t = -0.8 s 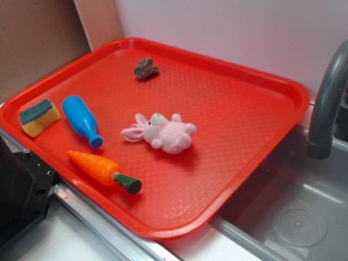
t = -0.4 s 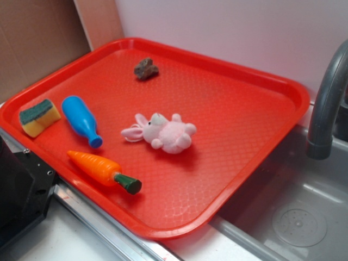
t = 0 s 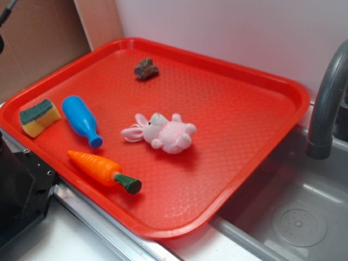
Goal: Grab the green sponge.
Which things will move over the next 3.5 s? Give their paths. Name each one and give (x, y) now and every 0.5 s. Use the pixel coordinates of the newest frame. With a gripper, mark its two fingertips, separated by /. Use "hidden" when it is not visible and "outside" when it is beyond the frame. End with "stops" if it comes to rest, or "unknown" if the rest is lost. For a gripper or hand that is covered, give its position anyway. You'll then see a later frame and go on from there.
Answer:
green and yellow sponge: (40, 117) (40, 117) (40, 117) (42, 117) (47, 115) (57, 52) hidden hidden
black robot gripper: outside outside (29, 117)/(22, 96) (35, 140)/(28, 116) (45, 136)/(38, 116) (58, 67)/(49, 51) outside outside

